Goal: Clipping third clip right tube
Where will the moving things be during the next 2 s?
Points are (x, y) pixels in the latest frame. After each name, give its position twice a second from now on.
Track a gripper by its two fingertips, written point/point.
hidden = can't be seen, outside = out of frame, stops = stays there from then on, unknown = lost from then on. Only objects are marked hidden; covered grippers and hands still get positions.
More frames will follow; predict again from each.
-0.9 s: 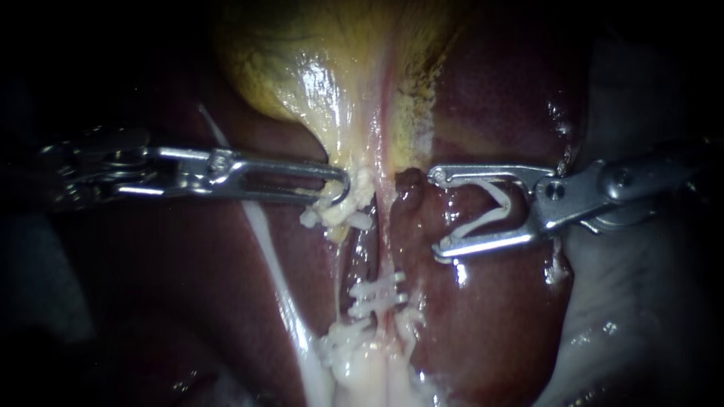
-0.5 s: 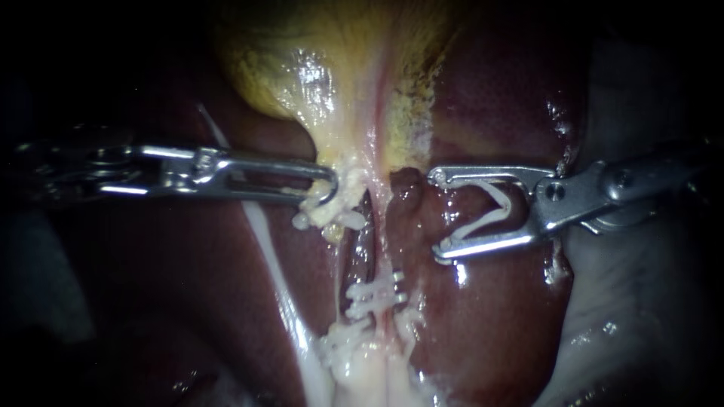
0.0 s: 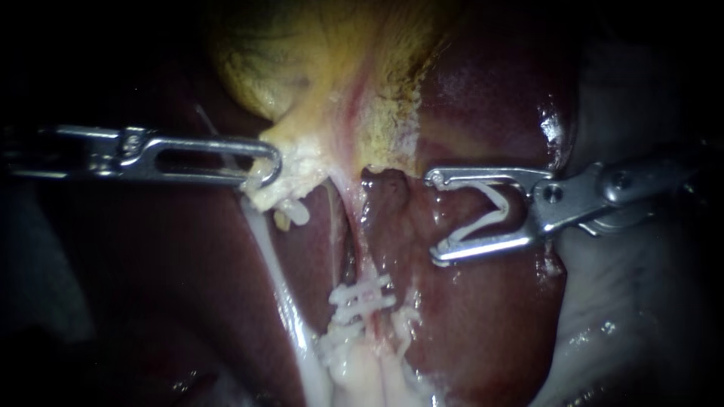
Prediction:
white surgical clip: (474, 211) (425, 231) (369, 257) (361, 236) (353, 216)
right gripper: (428, 176)/(433, 257) (387, 199)/(384, 270) (335, 232)/(331, 293) (326, 212)/(323, 268) (316, 192)/(315, 243)

